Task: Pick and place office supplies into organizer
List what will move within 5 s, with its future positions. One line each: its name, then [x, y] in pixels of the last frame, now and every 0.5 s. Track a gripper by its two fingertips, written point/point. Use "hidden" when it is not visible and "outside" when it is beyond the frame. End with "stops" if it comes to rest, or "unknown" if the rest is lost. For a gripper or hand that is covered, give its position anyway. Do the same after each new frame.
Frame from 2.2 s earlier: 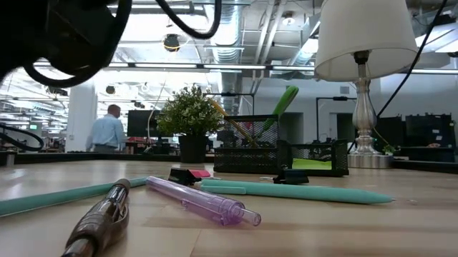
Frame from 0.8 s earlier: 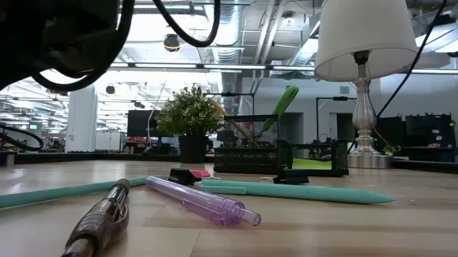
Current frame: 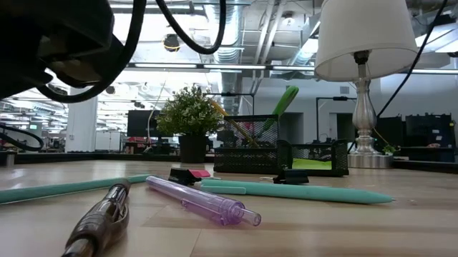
teal pen: [64, 188] [75, 187] [75, 188] [75, 188] [77, 182] [78, 180] [79, 179] [78, 178] [74, 177] [72, 175] [118, 126]
teal pen: [295, 191] [295, 191] [295, 191] [295, 191] [295, 191] [295, 191] [295, 191] [314, 192] [354, 194] stops
brown pen: [100, 220] [98, 222] [89, 222] [80, 222] stops
translucent purple pen: [201, 201] [207, 203] [207, 203] [207, 203] [207, 203] [207, 203] [207, 203] [196, 203] [177, 202] stops
black binder clip: [184, 176] [211, 177] [218, 177] [225, 177] [227, 177] [227, 177] [227, 177] [229, 177] [237, 178] [241, 178] [241, 178]
robot's right gripper: outside outside [309, 34]/[301, 36] [279, 57]/[259, 54] [251, 61]/[231, 61] [215, 127]/[202, 124] [164, 158]/[154, 152] [164, 169]/[154, 163] [162, 189]/[156, 185] [162, 189]/[161, 188] [200, 137]/[200, 137]

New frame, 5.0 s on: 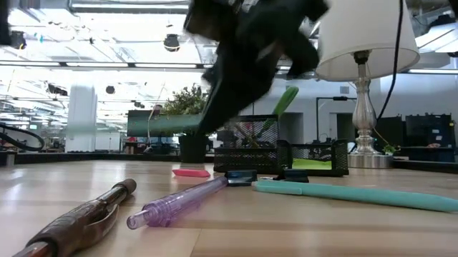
teal pen: [118, 126] [236, 17] [266, 69] [267, 94] [261, 114] [257, 118] [258, 137] stops
robot's left gripper: outside [86, 19]/[85, 14] [77, 57]/[76, 59] [93, 61]/[94, 65] [96, 64]/[97, 68] [94, 65]/[95, 69] [136, 39]/[139, 41] [166, 14]/[170, 14] [183, 20]/[192, 11] [178, 11]/outside outside
robot's right gripper: [200, 137]/[200, 137] [262, 22]/[261, 21] [299, 58]/[297, 57] [288, 68]/[287, 67] [276, 90]/[274, 89] [270, 91]/[263, 86] [279, 17]/[278, 17] outside outside/[374, 7] [372, 70]/[362, 90] [247, 150]/[261, 161]

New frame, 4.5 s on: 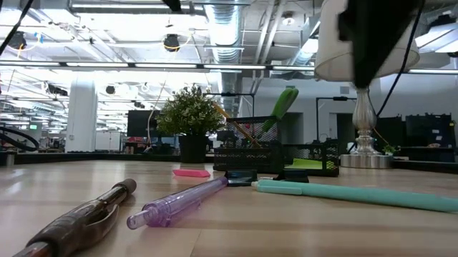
teal pen: [356, 195] [356, 195] [356, 195] [356, 195] [356, 195] [356, 195] [356, 195] [357, 195] [357, 195] [347, 189] [320, 175]
black binder clip: [241, 178] [241, 178] [235, 178] [203, 177] [190, 176] stops
robot's left gripper: [178, 11]/outside outside outside stops
robot's right gripper: [372, 70]/[362, 90] [247, 150]/[261, 161] [229, 134]/[245, 145] [242, 174]/[256, 176] [249, 186]/[263, 187] [242, 183]/[252, 183] [251, 186]/[260, 186] [245, 184]/[254, 184] [246, 189]/[255, 188] [254, 190]/[254, 190] [233, 165]/[233, 165]

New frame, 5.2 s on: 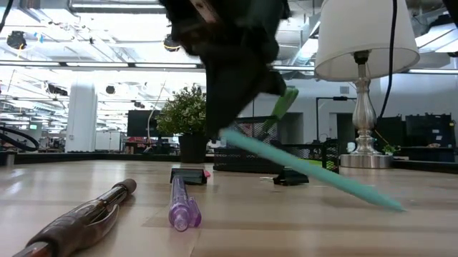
teal pen: [309, 169] [254, 90] [244, 84] [244, 96] [246, 107] [250, 119] [254, 130] [256, 134] stops
brown pen: [79, 222] [79, 222] [79, 222] [79, 222] [79, 222] [79, 222] [79, 222] [79, 222] [79, 222] [98, 219] [131, 215]
translucent purple pen: [181, 203] [181, 203] [181, 203] [181, 203] [181, 203] [181, 203] [181, 203] [181, 203] [181, 203] [186, 203] [193, 202]
robot's left gripper: outside outside outside outside outside outside outside [156, 11]/[139, 0] [121, 107]/[91, 101] [148, 159]/[114, 159] [140, 189]/[107, 191]
robot's right gripper: [216, 136]/[216, 136] [212, 54]/[212, 54] [215, 39]/[215, 39] [225, 70]/[225, 70] [228, 76]/[231, 76] [223, 67]/[231, 68] [255, 14]/[257, 20] outside outside outside outside

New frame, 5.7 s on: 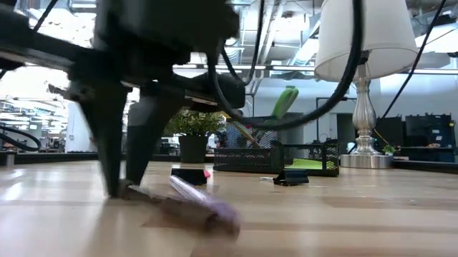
teal pen: [258, 137] [258, 137] [258, 137] [258, 137] [272, 138] stops
teal pen: [256, 134] [256, 134] [256, 134] [256, 134] [270, 135] stops
brown pen: [177, 208] [204, 171] [230, 133] [250, 118] [260, 128] [253, 127] [262, 129] [269, 130] [269, 130] [265, 125] [263, 122]
translucent purple pen: [204, 200] [219, 196] [234, 192] [243, 189] stops
black mesh desk organizer: [273, 149] [273, 149] [273, 149] [273, 149] [291, 150] [291, 150] [291, 150] [295, 150] stops
robot's left gripper: [129, 193]/[125, 193] [226, 44]/[225, 45] [220, 69]/[219, 69] [227, 100]/[226, 101] [240, 110]/[239, 111] [227, 103]/[226, 104] [242, 110]/[241, 110] [250, 112]/[248, 113] [253, 110]/[244, 116] [267, 90]/[255, 98] [235, 68]/[233, 69]

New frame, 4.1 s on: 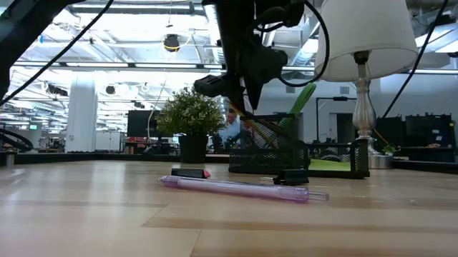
brown pen: [268, 130] [264, 124] stops
robot's left gripper: [254, 110]/[244, 116] [265, 82]/[255, 90] [227, 69]/[227, 72] [214, 51]/[215, 49] outside outside outside [129, 7]/outside stops
robot's right gripper: outside outside outside outside outside outside outside/[339, 27] [336, 127]/[334, 142] [330, 195]/[330, 200] [328, 202]/[327, 205] [328, 227]/[326, 225]

